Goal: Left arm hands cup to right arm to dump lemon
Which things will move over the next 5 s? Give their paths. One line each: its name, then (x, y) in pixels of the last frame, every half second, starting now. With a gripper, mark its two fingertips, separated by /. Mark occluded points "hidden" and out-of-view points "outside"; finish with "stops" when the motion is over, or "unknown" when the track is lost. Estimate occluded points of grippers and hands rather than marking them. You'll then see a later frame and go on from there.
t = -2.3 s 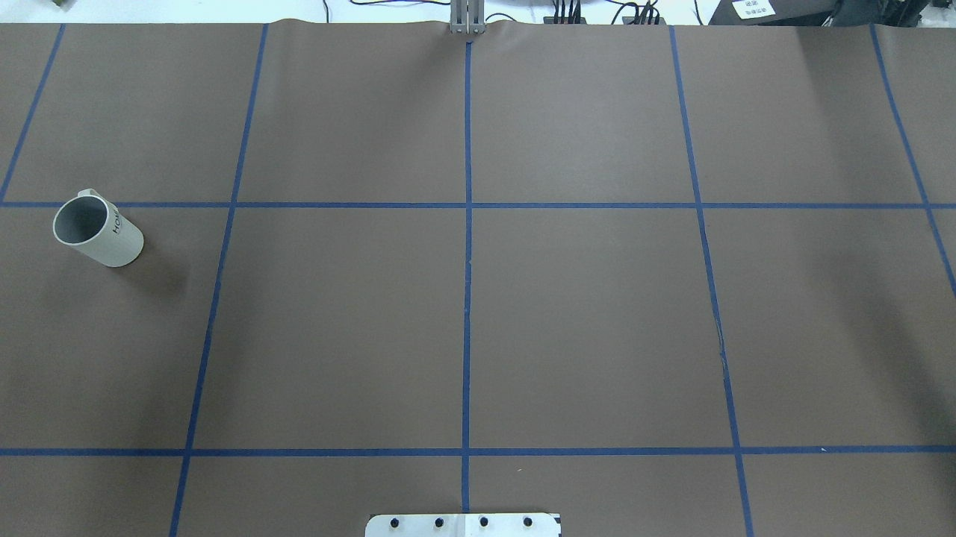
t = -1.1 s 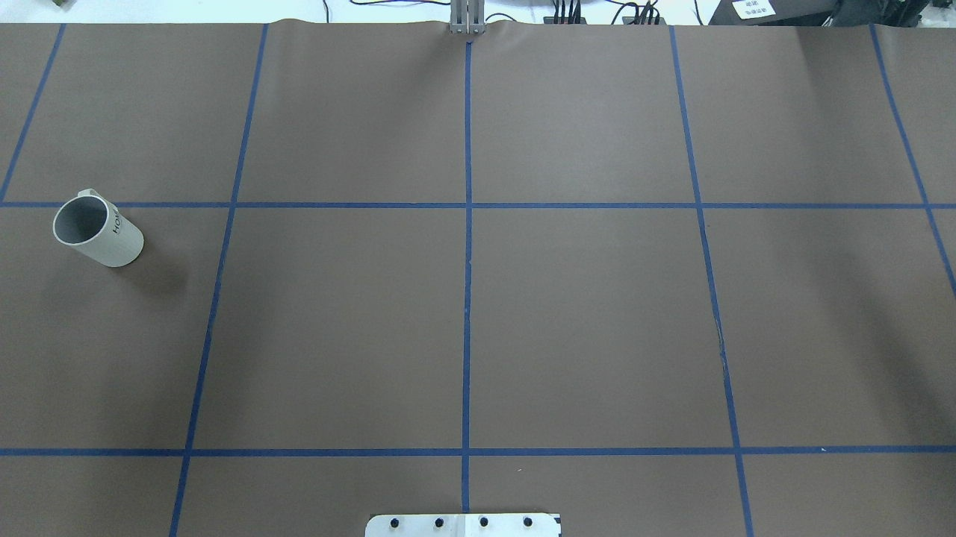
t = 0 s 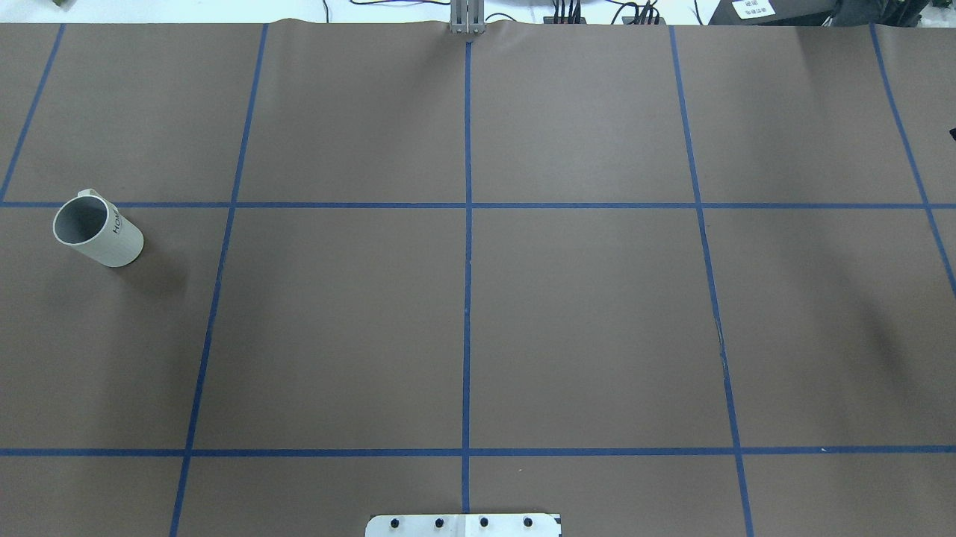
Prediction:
white mug: (99, 230) (99, 230) (99, 230) (99, 230) (101, 229) (101, 188) (123, 117) (211, 55) (279, 53) (347, 52) (411, 52)
robot's left gripper: outside outside/(46, 204) (30, 215)/(83, 219) (47, 222)/(72, 224) (65, 220)/(67, 220) (56, 182)/(58, 182) (69, 92)/(71, 92) (174, 49)/(175, 48) (295, 48)/(297, 47) (360, 48)/(362, 47) (380, 60)/(382, 59)
robot's right gripper: (954, 137)/outside (938, 143)/outside (937, 144)/outside (936, 145)/outside (936, 144)/outside (891, 135)/(937, 93) (765, 131)/(800, 85) (632, 118)/(674, 73) (518, 126)/(566, 85) (458, 127)/(508, 87) (449, 129)/(499, 89)

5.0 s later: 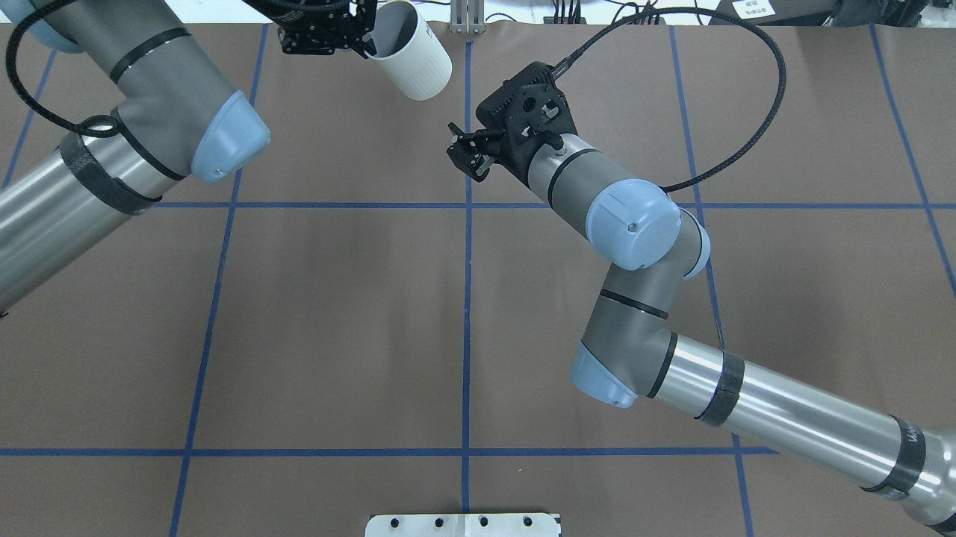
white mug: (409, 51) (426, 68) (441, 84) (450, 93) (457, 96) (463, 99) (466, 101) stops
robot's left gripper: (379, 59)/(380, 58) (392, 73)/(394, 72) (401, 85)/(403, 84) (411, 95)/(412, 94) (417, 97)/(419, 97) (425, 104)/(427, 103) (431, 109)/(433, 109) (434, 111)/(435, 110) (433, 111)/(435, 110) (425, 117)/(445, 107) (389, 112)/(448, 85)

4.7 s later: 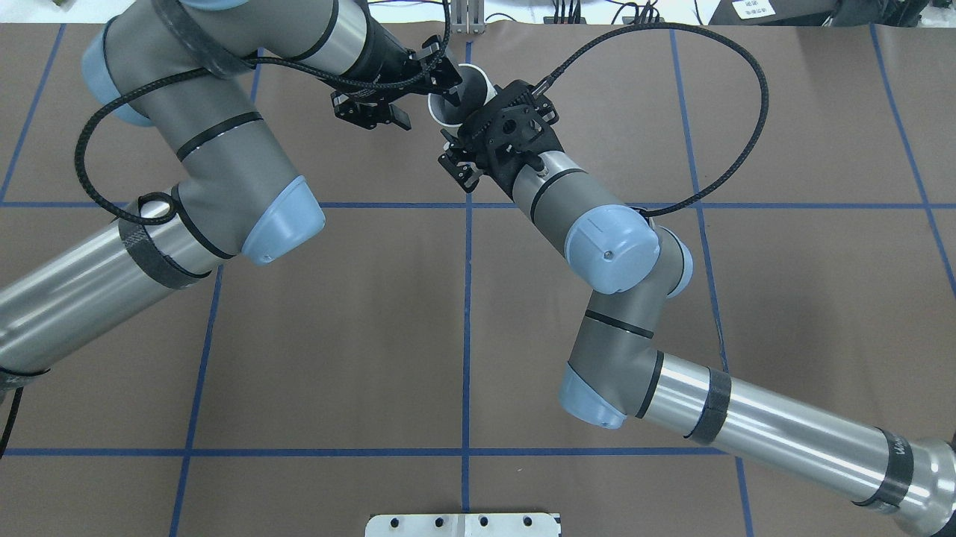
white mug: (471, 103) (476, 102) (500, 84) (595, 47) (680, 48) hidden hidden hidden hidden hidden hidden
robot's left gripper: (413, 120)/(451, 101) (363, 104)/(421, 77) (233, 86)/(289, 71) (98, 68)/(156, 73) outside/(32, 92) outside/(24, 95) outside/(27, 94) outside/(27, 91) stops
robot's right gripper: (447, 131)/(493, 93) (450, 129)/(496, 91) (501, 97)/(553, 60) (567, 73)/(623, 42) (663, 81)/(721, 55) (789, 128)/(844, 118) (917, 194)/outside outside outside outside outside

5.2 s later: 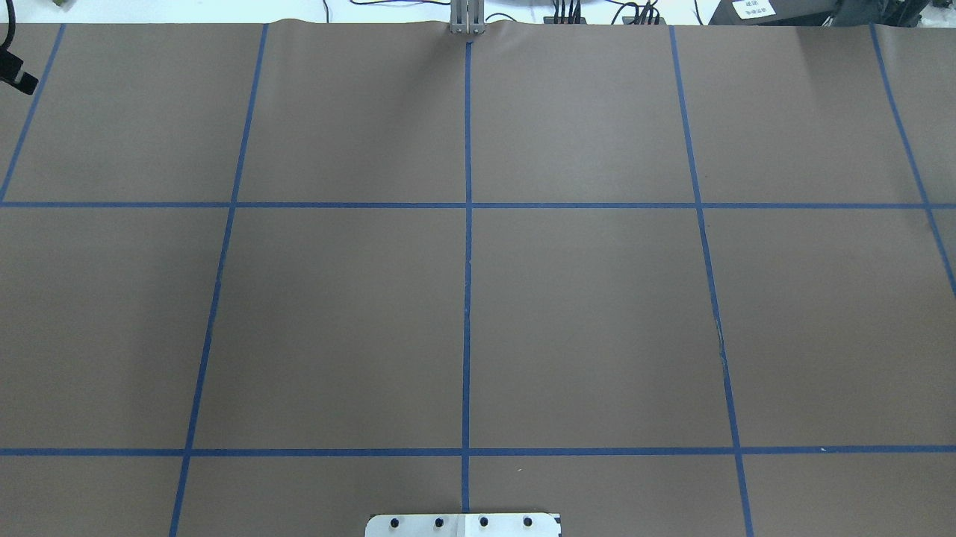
white mug: hidden hidden hidden hidden hidden hidden hidden hidden hidden (908, 79) (783, 66)
robot's left gripper: outside/(30, 87) outside/(30, 87) outside/(30, 87) outside/(30, 87) outside/(30, 87) outside/(30, 87) outside/(30, 88) outside/(31, 89) outside/(40, 95) outside/(50, 89) (22, 79)/(82, 87)
robot's right gripper: outside outside outside outside outside outside outside outside outside (877, 101)/(921, 64) (738, 80)/(781, 47)

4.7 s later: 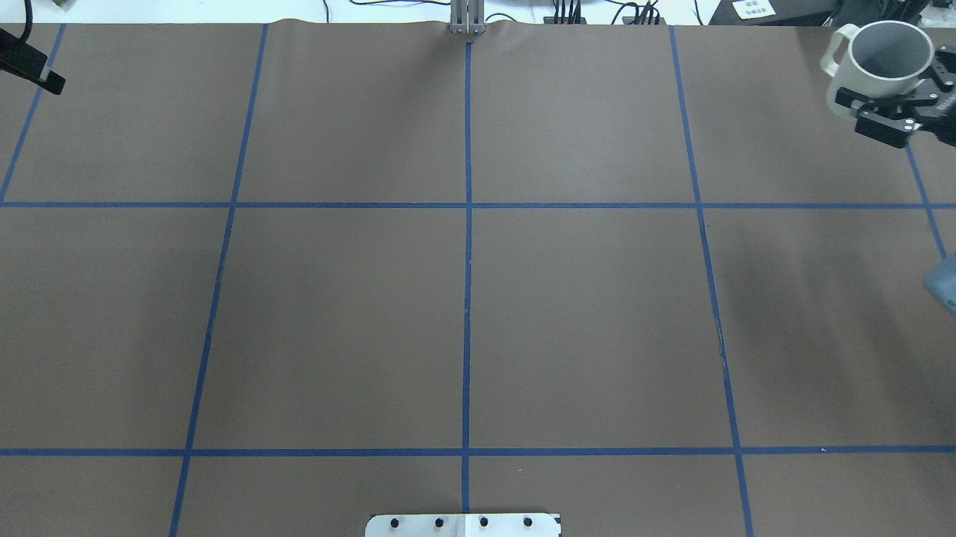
white mug: (877, 67) (732, 65) (605, 63) (529, 55) (481, 47) (467, 54) (453, 61) (448, 66) stops
robot's left gripper: outside/(58, 87) (46, 82)/(105, 85) (146, 91)/(203, 74) (220, 92)/(277, 66) (290, 94)/(348, 65) (357, 98)/(416, 66) (382, 93)/(424, 67) (397, 87)/(421, 72) (401, 88)/(424, 74) (407, 90)/(425, 78) (410, 88)/(422, 81)
robot's right gripper: (835, 90)/(878, 55) (681, 83)/(725, 51) (569, 90)/(618, 62) (497, 79)/(549, 52) (457, 72)/(508, 45) (440, 85)/(491, 58) (432, 88)/(484, 62) (429, 94)/(482, 68) stops

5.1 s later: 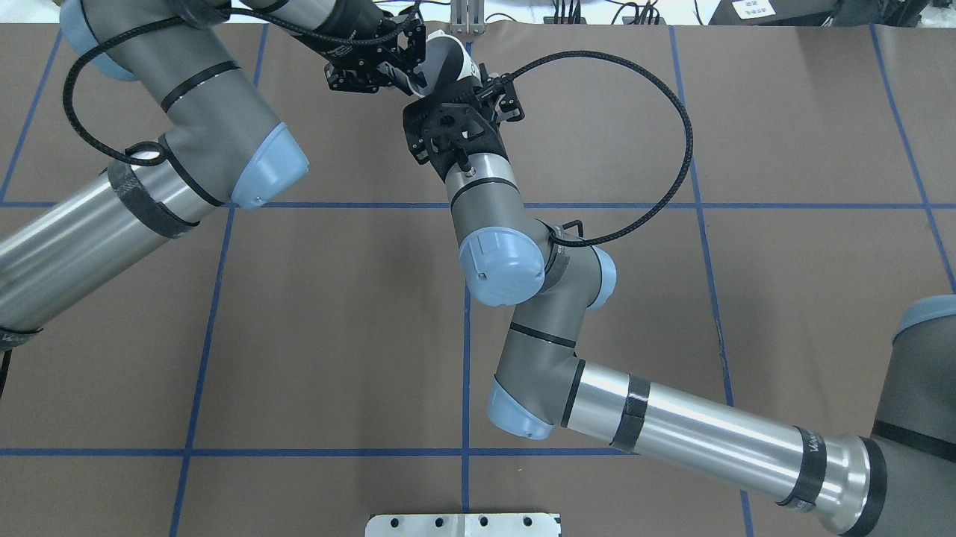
white mug: (445, 69) (448, 71) (453, 74) (457, 78) (455, 79) (453, 79) (451, 79) (442, 79) (383, 97) (270, 137) (169, 191)
robot's left gripper: (411, 88)/(422, 81) (414, 86)/(416, 85) (415, 86)/(417, 85) (417, 85)/(420, 84) (417, 85)/(419, 84) (416, 85)/(418, 84) (413, 85)/(415, 84) (405, 85)/(408, 84) (351, 102)/(353, 101) (232, 136)/(235, 136) (128, 185)/(130, 185)
robot's right gripper: (426, 96)/(479, 70) (426, 98)/(484, 70) (434, 106)/(493, 78) (425, 149)/(483, 120) (441, 175)/(502, 144) (467, 185)/(535, 153) (507, 163)/(571, 139) (575, 117)/(636, 98) (652, 115)/(712, 101) (729, 107)/(791, 88) (803, 112)/(863, 93)

